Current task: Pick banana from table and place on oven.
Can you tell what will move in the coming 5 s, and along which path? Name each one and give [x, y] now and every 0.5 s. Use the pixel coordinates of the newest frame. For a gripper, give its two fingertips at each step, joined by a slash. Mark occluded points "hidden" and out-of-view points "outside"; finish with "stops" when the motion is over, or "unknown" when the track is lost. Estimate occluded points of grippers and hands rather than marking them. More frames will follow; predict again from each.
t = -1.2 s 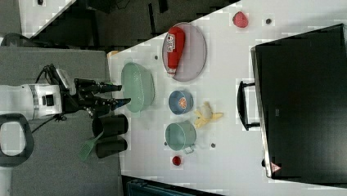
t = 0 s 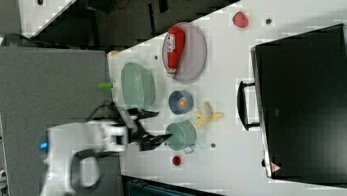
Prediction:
peeled plush banana: [207, 115] [207, 115] [207, 115] [207, 114] [202, 112] [167, 107] [156, 104] [221, 111] [286, 117] [289, 120] [291, 121]
black robot gripper: [159, 114]/[172, 135] [177, 109]/[190, 127] [194, 105]/[206, 121] [198, 109]/[209, 119] [197, 111]/[206, 117] [161, 106]/[173, 112] [149, 104]/[162, 111] [211, 110]/[223, 121] [273, 115]/[284, 130] [256, 102]/[275, 125] [224, 98]/[248, 125]

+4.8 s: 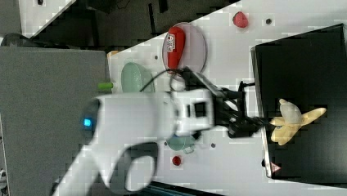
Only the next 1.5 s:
black robot gripper: [246, 95]/[270, 121] [192, 103]/[215, 131] [139, 112]/[160, 141] [92, 120]/[112, 149]

